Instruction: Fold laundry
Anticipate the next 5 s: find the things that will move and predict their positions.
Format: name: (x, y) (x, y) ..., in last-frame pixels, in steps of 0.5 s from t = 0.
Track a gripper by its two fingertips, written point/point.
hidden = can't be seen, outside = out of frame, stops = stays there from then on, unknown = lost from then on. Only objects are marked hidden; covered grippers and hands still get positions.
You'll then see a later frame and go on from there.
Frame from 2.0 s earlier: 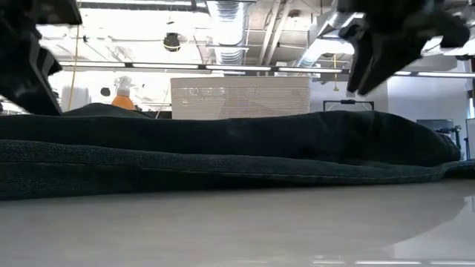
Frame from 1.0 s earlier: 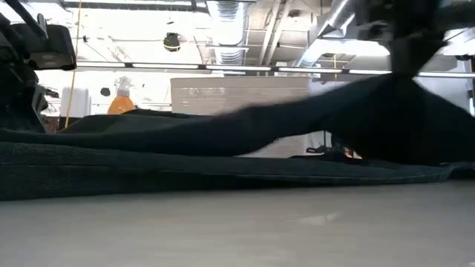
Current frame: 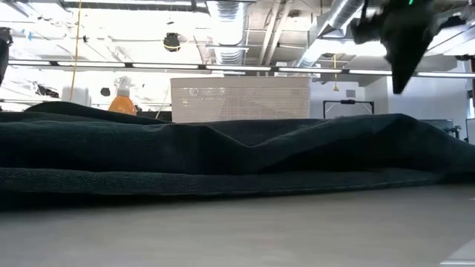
dark blue jeans: (215, 156) (215, 157) (215, 158) (214, 157) (209, 158) (199, 162) (197, 162) (197, 162) (203, 161) stops
right gripper: (394, 93)/(399, 93) (394, 115)/(401, 115) (394, 137)/(403, 137) (388, 138)/(397, 139) (378, 114)/(385, 114) (384, 101)/(393, 101) (414, 138)/(432, 142) (419, 163)/(434, 167) (425, 130)/(432, 130) (424, 111)/(429, 111) (437, 114)/(443, 114)

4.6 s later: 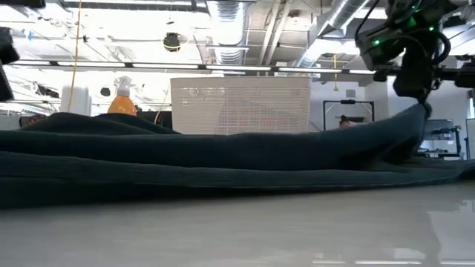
right gripper: (424, 108)/(429, 108) (440, 115)/(446, 115) (456, 122)/(463, 122) (455, 131)/(463, 131) (428, 144)/(436, 144) (400, 156)/(408, 156) (396, 162)/(407, 163) (401, 163)/(412, 165) (405, 163)/(416, 165) (402, 165)/(412, 167) (398, 165)/(407, 166)

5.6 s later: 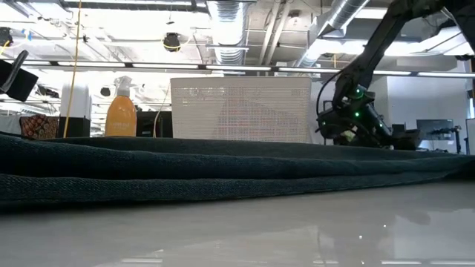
dark blue jeans: (200, 169) (200, 170) (197, 170) (193, 171) (193, 172) (193, 172) (194, 172) (197, 172) (195, 172) (192, 172) (188, 174)
left gripper: outside outside outside outside outside (65, 105)/(57, 107) (77, 126)/(70, 128) (98, 161)/(91, 162) (90, 164)/(83, 166) (75, 159)/(67, 162) (63, 156)/(55, 159)
right gripper: (393, 165)/(400, 165) (390, 163)/(395, 164) (391, 151)/(396, 152) (375, 159)/(381, 160) (358, 115)/(364, 117) (341, 71)/(347, 73) (316, 94)/(322, 97) (286, 162)/(292, 166) (287, 176)/(294, 180) (296, 177)/(304, 181) (305, 157)/(312, 162)

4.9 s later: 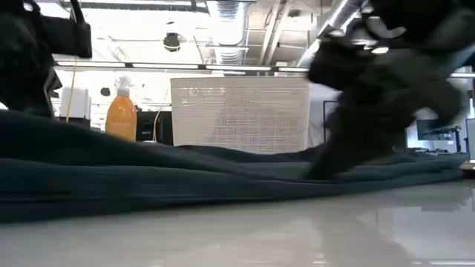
dark blue jeans: (189, 172) (182, 180) (178, 186) (178, 188) (179, 186) (180, 184) (180, 184) (180, 184) (180, 184) (180, 184) (185, 180)
left gripper: (63, 156)/(55, 159) outside outside outside outside (87, 162)/(81, 164) (98, 164)/(92, 165) stops
right gripper: (304, 177)/(312, 181) (311, 77)/(315, 85) (240, 133)/(243, 139) (232, 169)/(237, 172) (107, 143)/(113, 148) (8, 130)/(14, 137) (11, 163)/(18, 171) outside outside outside (0, 143)/(3, 151)

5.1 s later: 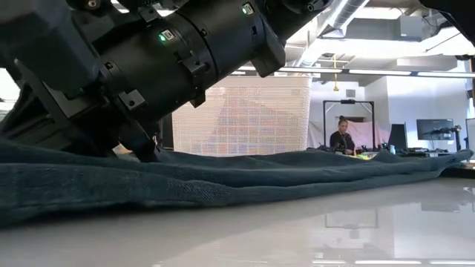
dark blue jeans: (186, 179) (191, 176) (193, 174) (184, 180) (178, 184) (178, 184) (178, 184) (178, 184) (178, 184) (178, 182) (189, 149)
left gripper: (99, 163)/(94, 165) (101, 162)/(95, 164) (70, 163)/(63, 164) outside outside (185, 121)/(177, 128) (179, 146)/(186, 155) (178, 164)/(195, 173) (181, 164)/(198, 173) (185, 165)/(196, 171) (193, 119)/(199, 121)
right gripper: (0, 143)/(3, 151) (95, 84)/(99, 88) (249, 88)/(253, 92) (325, 128)/(330, 133) (321, 132)/(334, 138) (315, 114)/(340, 123) (311, 114)/(337, 130) (312, 145)/(340, 169) (316, 170)/(343, 200) (313, 172)/(328, 193) (309, 116)/(315, 122)

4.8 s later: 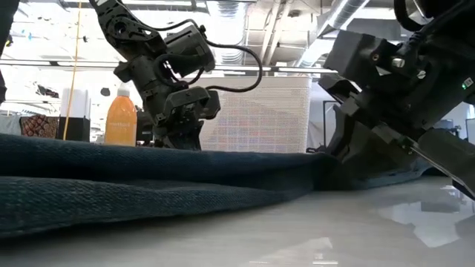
dark blue jeans: (177, 180) (207, 101) (212, 85) (243, 48) (251, 48) (238, 39) (256, 104) (306, 135) (318, 122) (313, 124) (309, 126)
left gripper: (190, 165)/(196, 168) (197, 52)/(202, 52) outside outside outside outside outside (230, 45)/(237, 42) (243, 15)/(249, 13) (244, 17)/(250, 15) (246, 19)/(251, 17)
right gripper: (310, 177)/(315, 184) (307, 24)/(315, 28) outside outside outside outside outside (312, 39)/(318, 43) (329, 18)/(335, 22) (333, 49)/(338, 53) (337, 79)/(342, 85)

